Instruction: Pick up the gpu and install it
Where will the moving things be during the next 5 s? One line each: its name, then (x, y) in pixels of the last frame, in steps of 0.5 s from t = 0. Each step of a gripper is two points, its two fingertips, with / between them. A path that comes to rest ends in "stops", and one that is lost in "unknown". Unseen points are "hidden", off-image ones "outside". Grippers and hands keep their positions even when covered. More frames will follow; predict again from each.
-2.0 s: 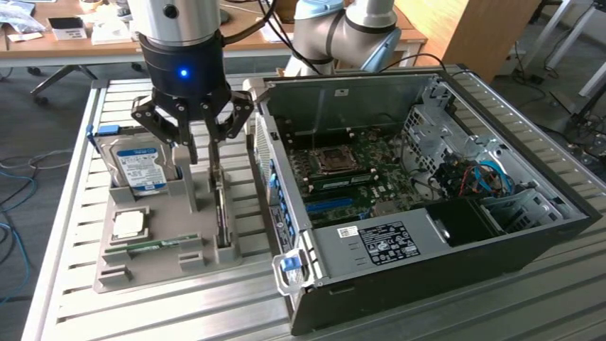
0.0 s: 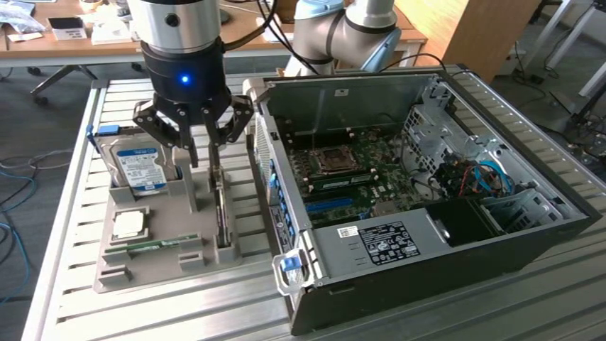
gripper: (216, 164)/(197, 166) (216, 165)/(197, 167) (217, 167)/(197, 169) (217, 170)/(198, 172) (217, 173)/(199, 175) (218, 176)/(199, 178) stops

